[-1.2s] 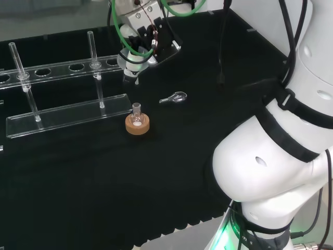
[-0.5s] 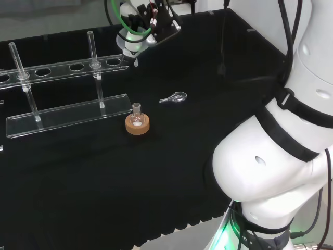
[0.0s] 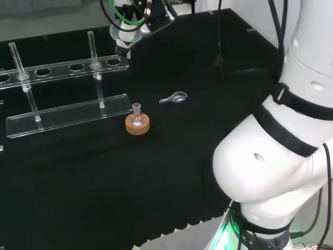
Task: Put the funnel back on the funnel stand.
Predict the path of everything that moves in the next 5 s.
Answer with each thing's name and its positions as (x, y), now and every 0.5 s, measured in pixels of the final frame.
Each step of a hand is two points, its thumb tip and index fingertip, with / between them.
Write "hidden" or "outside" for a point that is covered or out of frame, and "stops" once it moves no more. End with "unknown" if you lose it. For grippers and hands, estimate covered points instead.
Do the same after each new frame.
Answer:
translucent plastic funnel: (125, 39) (114, 40) (115, 41) (115, 41) (116, 45) (117, 50) (117, 50) (117, 50) (116, 50) (113, 56) (113, 56)
five-fingered robot hand: (121, 53)/(132, 37) (110, 53)/(121, 37) (110, 53)/(121, 38) (110, 53)/(121, 39) (111, 57)/(122, 42) (112, 62)/(123, 46) (112, 62)/(123, 46) (112, 62)/(123, 46) (112, 59)/(125, 44) (112, 52)/(129, 40) (115, 45)/(135, 35)

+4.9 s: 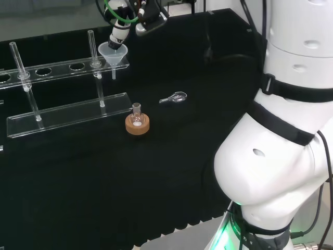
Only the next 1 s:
five-fingered robot hand: (113, 46)/(132, 35) (125, 44)/(146, 35) (135, 42)/(158, 35)

